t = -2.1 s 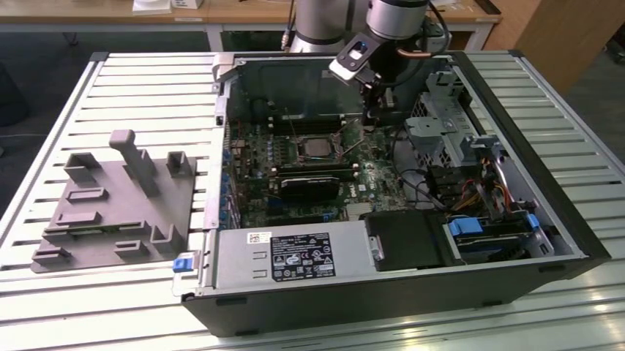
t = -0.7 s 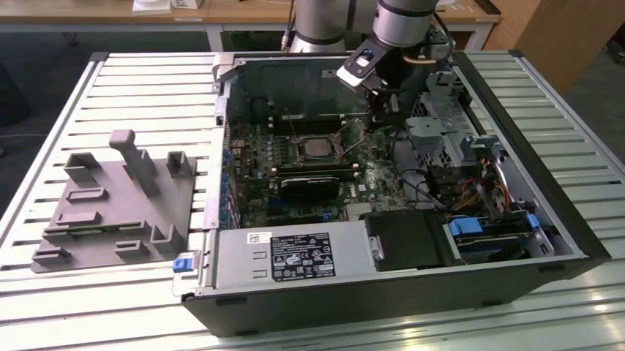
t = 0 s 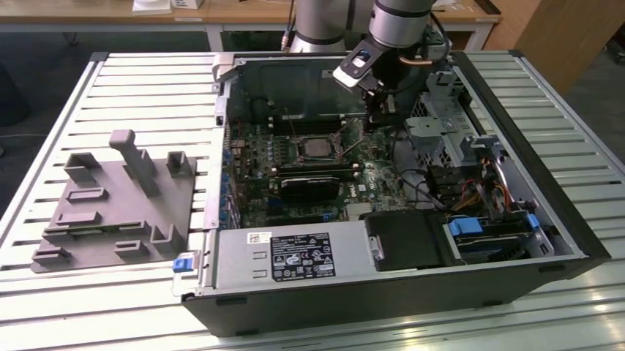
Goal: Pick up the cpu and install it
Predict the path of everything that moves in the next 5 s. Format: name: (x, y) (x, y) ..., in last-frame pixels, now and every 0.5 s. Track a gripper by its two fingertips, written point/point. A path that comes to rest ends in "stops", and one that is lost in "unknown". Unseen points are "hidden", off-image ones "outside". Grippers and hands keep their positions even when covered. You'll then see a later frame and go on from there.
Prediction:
metal CPU socket lever: (351, 149) (351, 149) (350, 148) (348, 146) (347, 145) (345, 145) (343, 144) (342, 144) stops
gripper: (368, 132)/(368, 132) (368, 132)/(368, 132) (365, 132)/(365, 132) (362, 132)/(362, 132) (358, 132)/(358, 132) (355, 133)/(355, 132) (351, 133)/(351, 133) (348, 133)/(348, 133) (346, 133)/(346, 133) stops

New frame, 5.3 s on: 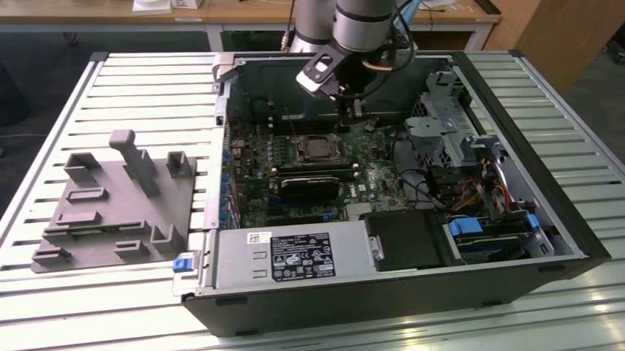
metal CPU socket lever: (336, 143) (332, 144) (330, 145) (328, 146) (327, 148) (325, 149) (324, 151) (323, 152) stops
gripper: (340, 136)/(340, 136) (332, 137)/(332, 137) (328, 139)/(328, 138) (325, 141)/(325, 141) (321, 143)/(321, 143) (316, 145)/(316, 145) (314, 146)/(314, 145) (310, 147)/(310, 147) (308, 149)/(308, 149) stops

